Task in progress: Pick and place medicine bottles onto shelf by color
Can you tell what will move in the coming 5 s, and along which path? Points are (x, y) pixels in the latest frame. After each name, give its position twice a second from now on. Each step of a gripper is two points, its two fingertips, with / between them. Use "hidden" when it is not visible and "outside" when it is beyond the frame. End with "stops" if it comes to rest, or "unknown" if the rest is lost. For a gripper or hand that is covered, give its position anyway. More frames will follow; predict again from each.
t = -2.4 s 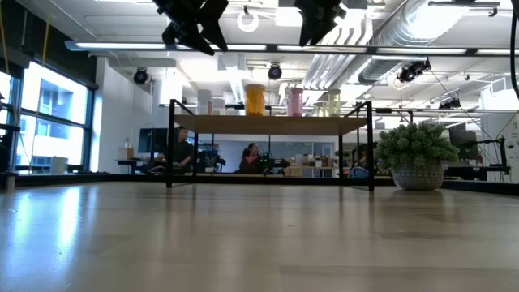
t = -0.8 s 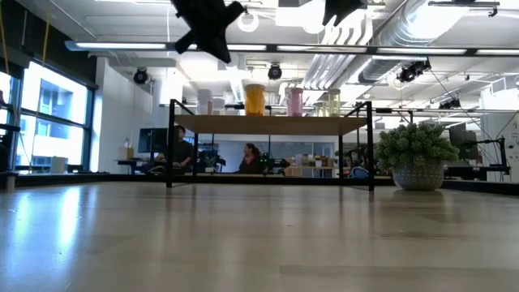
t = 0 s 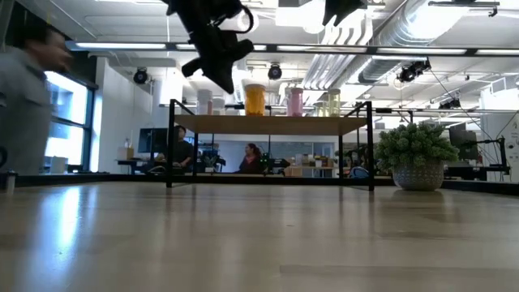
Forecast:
robot's left gripper: (231, 92)/(231, 92) (225, 99)/(225, 99) (219, 101)/(219, 101) (222, 96)/(222, 96) (220, 94)/(220, 94) (214, 97)/(214, 97) (217, 94)/(217, 94) (215, 60)/(215, 60) (209, 62)/(209, 62) (182, 77)/(182, 77) (165, 73)/(165, 73)
robot's right gripper: (323, 26)/(333, 27) (323, 26)/(334, 27) (323, 26)/(334, 27) (323, 26)/(333, 27) (323, 26)/(333, 27) (323, 26)/(334, 27) (323, 26)/(334, 27) (337, 24)/(346, 25) (352, 19)/(361, 21) (355, 30)/(362, 31) (384, 58)/(389, 64)

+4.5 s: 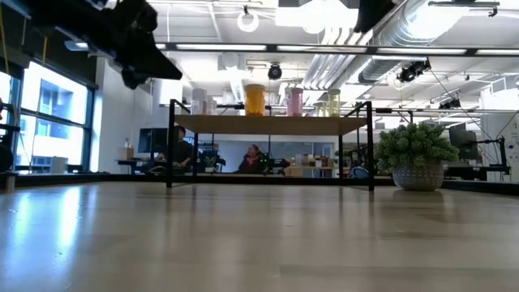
robot's left gripper: (182, 77)/(182, 77) (165, 73)/(165, 73) (155, 85)/(155, 85) (153, 79)/(153, 79) (154, 74)/(154, 74) (154, 70)/(154, 70) (154, 71)/(154, 71) (154, 76)/(154, 76) stops
robot's right gripper: (355, 30)/(362, 31) (384, 58)/(389, 64) (395, 55)/(397, 65) (415, 14)/(412, 31) (397, 62)/(396, 76) (395, 76)/(394, 90) stops

